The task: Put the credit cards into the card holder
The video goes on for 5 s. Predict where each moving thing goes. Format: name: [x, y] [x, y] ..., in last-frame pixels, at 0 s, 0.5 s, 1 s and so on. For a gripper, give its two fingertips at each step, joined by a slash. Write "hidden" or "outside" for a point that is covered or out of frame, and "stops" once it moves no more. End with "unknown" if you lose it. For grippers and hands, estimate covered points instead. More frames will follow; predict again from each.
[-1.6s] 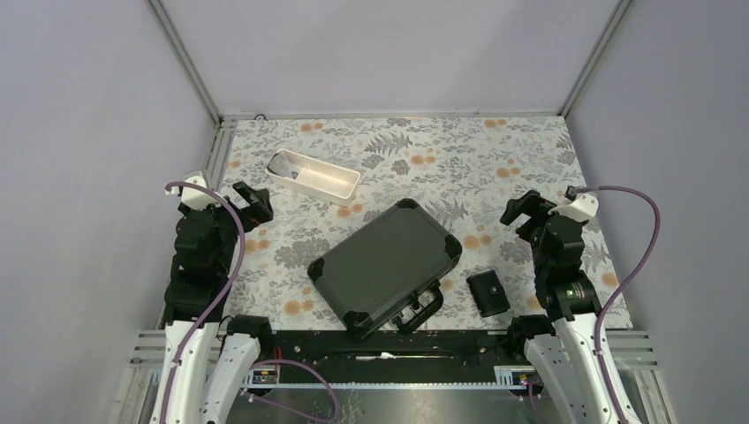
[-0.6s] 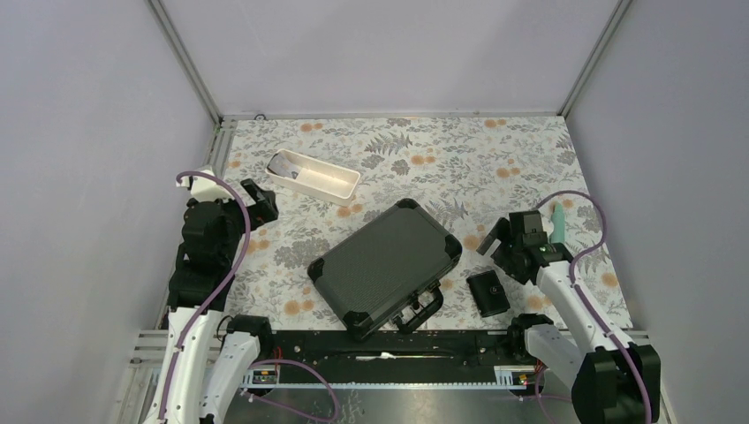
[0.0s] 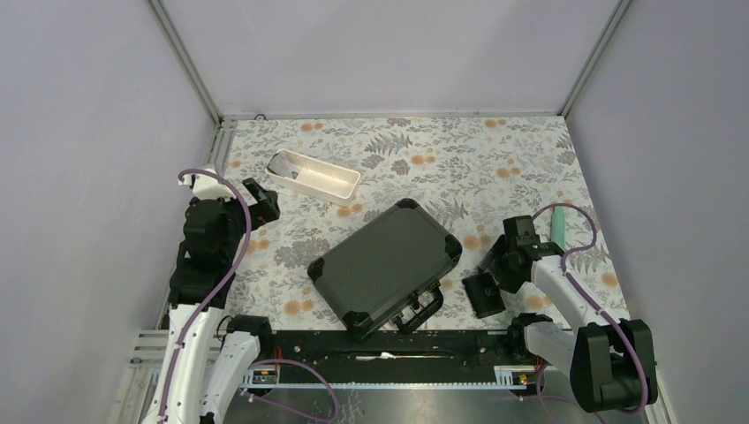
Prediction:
black card holder: [483, 294] [479, 298] [477, 301] [478, 302] [482, 298] [489, 267] [487, 253] [482, 252] [474, 245] [480, 219] [452, 189]
robot's left gripper: [240, 204]/[274, 192] [241, 204]/[275, 192] [242, 204]/[276, 192] [242, 204]/[276, 192] [242, 204]/[276, 192] [242, 204]/[276, 192] [243, 204]/[277, 192] [244, 204]/[278, 192] [246, 203]/[279, 193] [277, 201]/[309, 200] [347, 206]/[366, 214]
robot's right gripper: [480, 271]/[497, 284] [485, 273]/[485, 273] [464, 279]/[479, 290] [457, 301]/[485, 316] [458, 304]/[484, 318] [471, 261]/[495, 277] [485, 236]/[513, 252] [470, 247]/[498, 258] [480, 257]/[481, 258] [493, 227]/[493, 227] [453, 193]/[453, 193]

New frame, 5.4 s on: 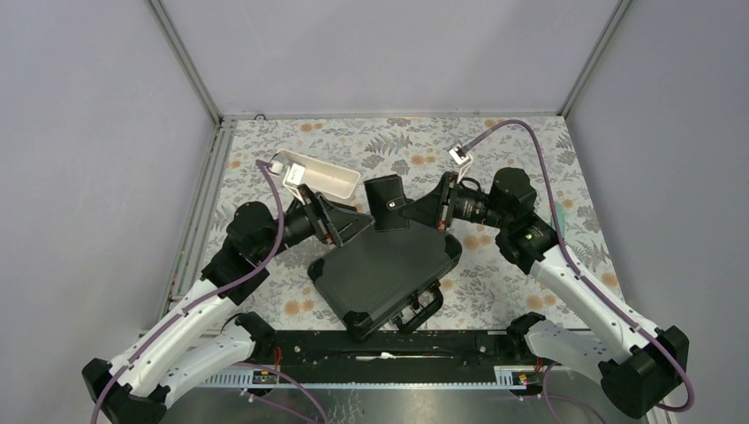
black card holder: [386, 201] [377, 212] [371, 219] [367, 225] [366, 227] [366, 225] [367, 222] [367, 223] [370, 228] [371, 246] [370, 251]
robot's left gripper: [357, 208]/[373, 216] [364, 210]/[371, 214] [365, 213]/[365, 214] [360, 223]/[361, 223] [360, 224]/[362, 224] [361, 223]/[363, 222] [363, 221]/[365, 221] [363, 217]/[365, 217] [363, 225]/[364, 225] [365, 241]/[366, 240] [364, 247]/[365, 247]
robot's right gripper: [399, 211]/[399, 211] [392, 220]/[392, 220] [391, 219]/[402, 213] [372, 234]/[383, 230] [366, 233]/[379, 227] [369, 226]/[379, 222] [373, 222]/[374, 222] [377, 216]/[377, 216] [399, 205]/[399, 205] [414, 210]/[442, 209] [395, 244]/[409, 242]

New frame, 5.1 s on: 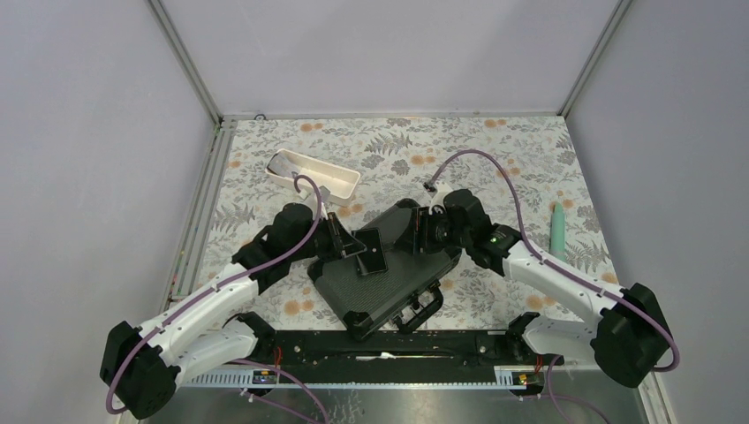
robot's left gripper: [363, 248]/[365, 247] [362, 249]/[363, 248] [356, 250]/[362, 249] [336, 237]/[366, 235] [347, 247]/[381, 250] [336, 247]/[371, 252] [325, 243]/[355, 246] [301, 236]/[333, 238] [341, 221]/[373, 226] [344, 233]/[375, 239] [330, 239]/[362, 247]
robot's right gripper: [395, 244]/[407, 242] [394, 241]/[401, 240] [395, 238]/[395, 238] [398, 237]/[398, 237] [400, 240]/[400, 240] [406, 241]/[406, 241] stops

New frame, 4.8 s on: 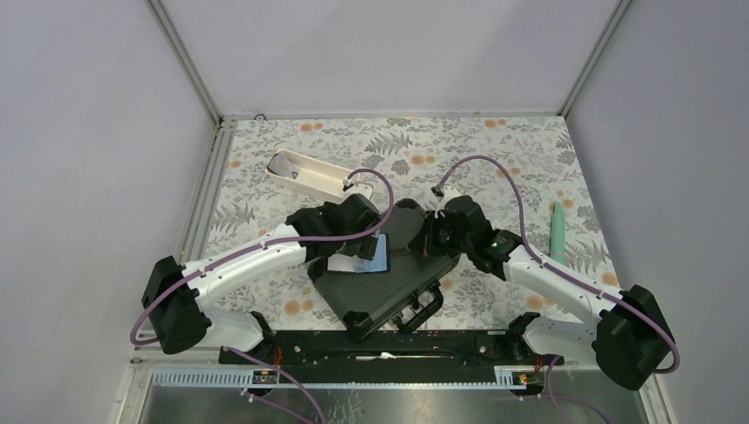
robot's left gripper: [337, 239]/[368, 247] [317, 237]/[350, 246] [305, 243]/[338, 251] [297, 240]/[334, 241] [265, 194]/[300, 187] [256, 165]/[288, 165] [247, 152]/[277, 152] [255, 162]/[283, 163] [254, 162]/[277, 163] [255, 161]/[273, 162] [253, 155]/[270, 156]
robot's right gripper: [410, 245]/[410, 245] [411, 244]/[411, 244] [411, 243]/[411, 243] [411, 243]/[411, 243] [408, 243]/[424, 240] stops

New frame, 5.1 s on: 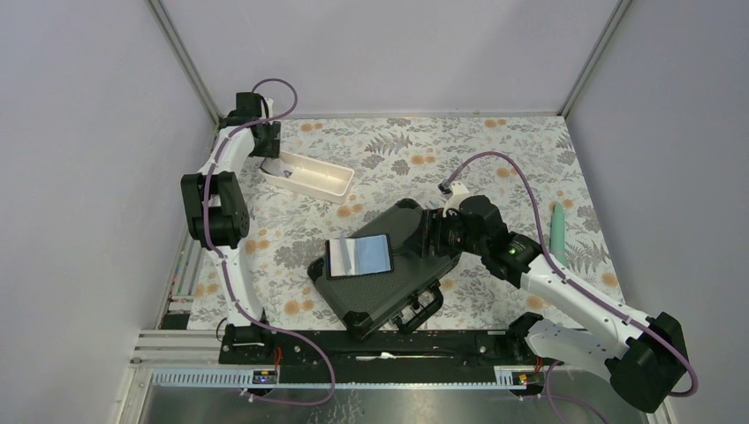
silver credit card: [279, 166] [279, 166] [275, 166] [272, 166] [272, 166] [271, 166] [270, 165] [269, 164] [268, 160] [262, 151] [283, 169]
robot's left gripper: [253, 155]/[272, 156] [255, 162]/[276, 163] [255, 165]/[273, 166] [253, 164]/[268, 165] [253, 163]/[266, 164] [250, 160]/[264, 161] [254, 160]/[261, 161] [254, 155]/[257, 155] [262, 158]/[263, 158] [253, 146]/[254, 146] [306, 156]/[307, 156]

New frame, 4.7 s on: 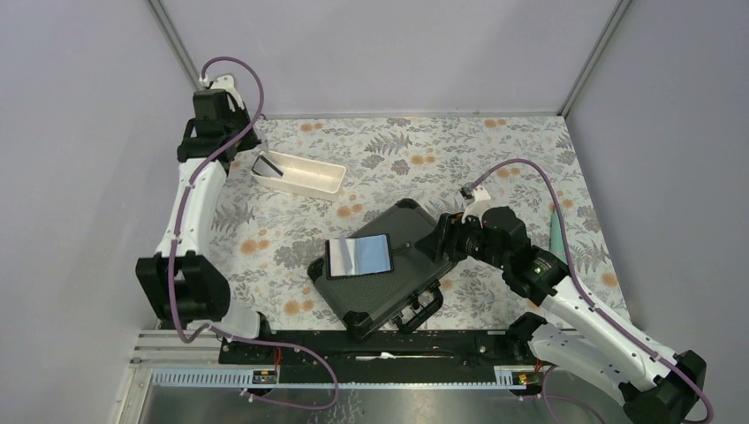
silver credit card: [261, 146] [300, 185] [338, 224] [377, 264] [375, 244] [375, 243] [373, 251] [362, 248] [355, 249] [352, 252] [351, 255]
robot's left gripper: [255, 136]/[256, 136] [343, 193]/[343, 194] [362, 247]/[362, 247] [362, 245]/[369, 258] [376, 242]/[377, 245] [376, 238]/[377, 238] [376, 246]/[376, 246] [365, 244]/[365, 243] [356, 243]/[357, 243] [351, 246]/[352, 246] [351, 250]/[351, 250]
robot's right gripper: [416, 244]/[433, 239] [399, 255]/[412, 243] [391, 259]/[396, 249] [378, 262]/[378, 262] [380, 247]/[380, 247] [392, 241]/[403, 234] [400, 250]/[417, 247] [403, 247]/[412, 245] [409, 243]/[409, 243] stops

